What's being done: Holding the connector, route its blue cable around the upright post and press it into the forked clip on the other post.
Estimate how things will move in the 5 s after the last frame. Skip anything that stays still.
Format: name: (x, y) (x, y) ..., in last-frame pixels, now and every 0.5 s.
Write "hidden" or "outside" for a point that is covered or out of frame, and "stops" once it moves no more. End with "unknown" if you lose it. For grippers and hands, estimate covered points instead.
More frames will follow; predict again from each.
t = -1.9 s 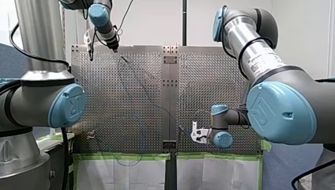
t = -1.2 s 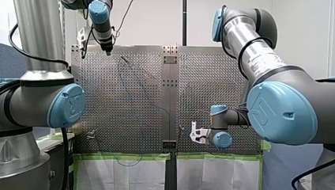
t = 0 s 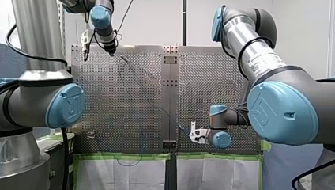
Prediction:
robot's left gripper: (112, 51) (123, 52) (129, 59) (132, 57) (131, 56) (129, 56) (130, 60) (129, 64) (133, 65) (135, 64) (132, 60)

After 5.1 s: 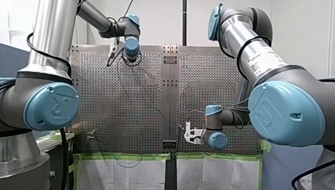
robot's left gripper: (133, 58) (134, 55) (134, 47) (133, 55) (135, 67) (137, 78) (140, 88) (142, 94) (147, 107) (148, 113) (150, 119)
robot's right gripper: (197, 133) (197, 133) (197, 132) (197, 133) (196, 133) (196, 133) (196, 133) (195, 133) (194, 133) (191, 134) (190, 135)

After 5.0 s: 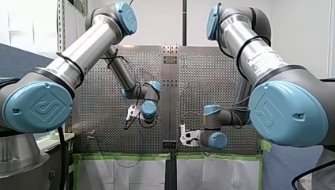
robot's left gripper: (150, 119) (151, 126) (150, 132) (155, 133) (157, 131) (160, 136) (160, 136) (159, 135) (161, 137) (166, 138) (169, 133)
robot's right gripper: (190, 135) (196, 136) (199, 136) (201, 136) (202, 136) (202, 136) (202, 136) (203, 136) (207, 135) (210, 133) (214, 131)

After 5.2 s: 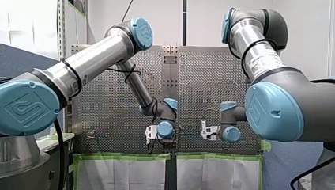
robot's left gripper: (170, 133) (171, 132) (170, 130) (169, 132) (170, 132) (169, 128) (169, 129) (173, 129) (175, 128) (180, 129) (180, 129)
robot's right gripper: (215, 131) (217, 131) (217, 129) (217, 128) (218, 127) stops

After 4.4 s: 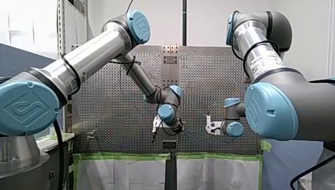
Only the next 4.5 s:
robot's left gripper: (180, 129) (180, 129) (179, 130) (182, 122) (175, 114) (170, 109) (163, 105) (156, 100) (149, 94) (143, 88)

